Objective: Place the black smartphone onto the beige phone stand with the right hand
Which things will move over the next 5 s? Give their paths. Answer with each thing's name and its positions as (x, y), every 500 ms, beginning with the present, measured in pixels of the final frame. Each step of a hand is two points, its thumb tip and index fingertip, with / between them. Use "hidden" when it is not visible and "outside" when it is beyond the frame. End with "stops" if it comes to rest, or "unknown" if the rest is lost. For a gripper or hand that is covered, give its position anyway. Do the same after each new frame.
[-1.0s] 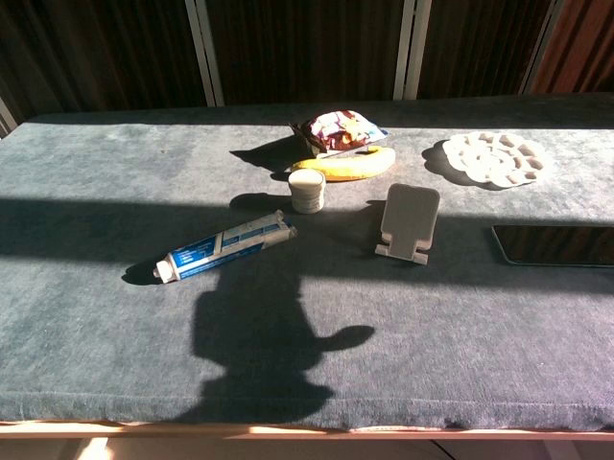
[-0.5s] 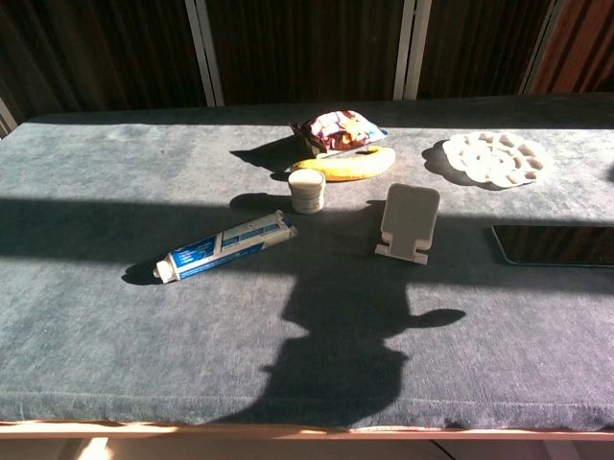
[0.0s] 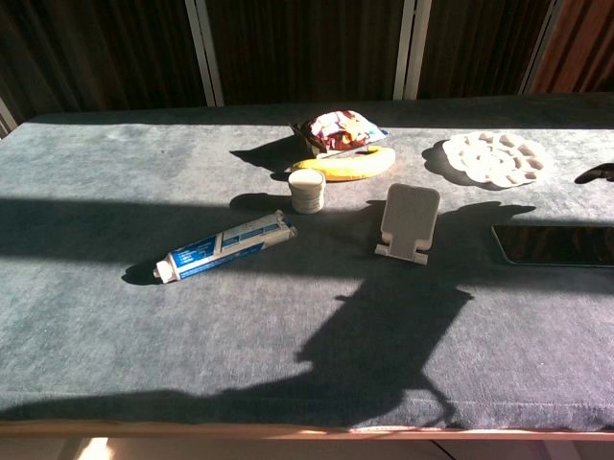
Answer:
black smartphone: (566, 245) (566, 245) (567, 245) (568, 245) (574, 243) (576, 243) (580, 238) (577, 203) (563, 163) (492, 141) (451, 146)
right robot hand: (612, 247)/(576, 181) (590, 270)/(563, 218) (582, 271)/(562, 226) (581, 269)/(564, 226) (586, 268)/(573, 224) (585, 271)/(573, 224) (597, 264)/(579, 217) (603, 228)/(581, 175) (599, 183)/(567, 127) (533, 141)/(478, 105) (488, 140)/(424, 119)

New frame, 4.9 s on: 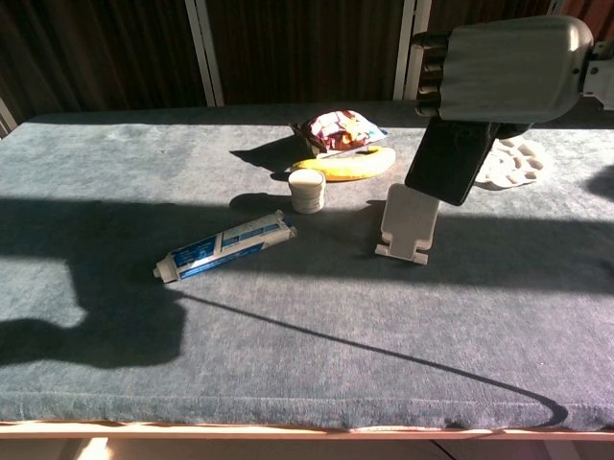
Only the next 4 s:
black smartphone: (458, 142) (426, 165) (416, 190) (414, 200) (417, 202) (423, 202) stops
right robot hand: (495, 135)/(431, 113) (461, 158)/(396, 142) (450, 185)/(387, 172) (446, 192)/(384, 181) (449, 195)/(387, 184) (455, 195)/(392, 183) (461, 195)/(376, 181) (469, 193)/(361, 164) (476, 191)/(366, 144)

